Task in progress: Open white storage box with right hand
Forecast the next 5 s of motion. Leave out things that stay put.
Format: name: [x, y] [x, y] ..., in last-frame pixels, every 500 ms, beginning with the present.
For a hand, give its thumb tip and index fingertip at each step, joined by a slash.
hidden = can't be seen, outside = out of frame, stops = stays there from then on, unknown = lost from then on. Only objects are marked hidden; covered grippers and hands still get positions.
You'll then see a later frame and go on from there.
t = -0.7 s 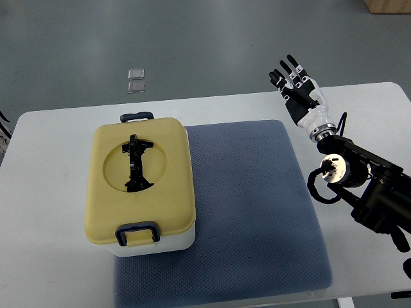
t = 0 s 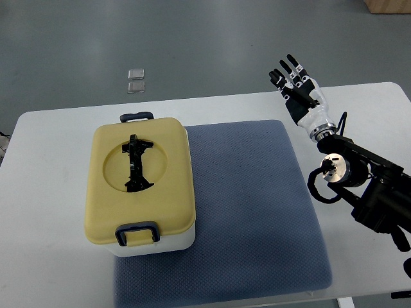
yellow box lid with black handle: [140, 179] [140, 179] [140, 179] [140, 179] [140, 179] [140, 179] [140, 179] [140, 179] [140, 179] [140, 178] [133, 169]
white and black robot hand: [284, 90]/[288, 55] [286, 89]/[290, 54] [286, 87]/[291, 52] [257, 76]/[256, 34] [195, 64]/[178, 12] [171, 120]/[107, 83] [161, 163]/[94, 153] [155, 171]/[102, 168] [146, 169]/[113, 174] [143, 168]/[124, 176] [136, 157]/[118, 166]

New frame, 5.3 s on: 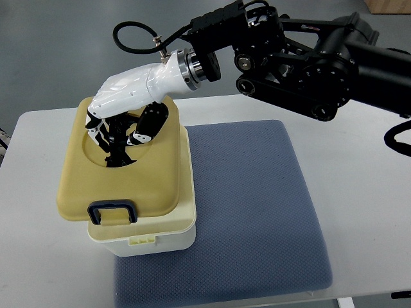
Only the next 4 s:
yellow box lid with black handle: [121, 156] [189, 87] [238, 100] [247, 129] [246, 152] [247, 158] stops
white and black robot hand: [127, 142]/[107, 151] [202, 72]/[182, 72] [248, 87]/[232, 85] [257, 119]/[242, 116] [254, 145]/[241, 141] [251, 158]/[223, 121] [264, 136]/[242, 96] [279, 109]/[266, 71] [294, 83]/[289, 47]

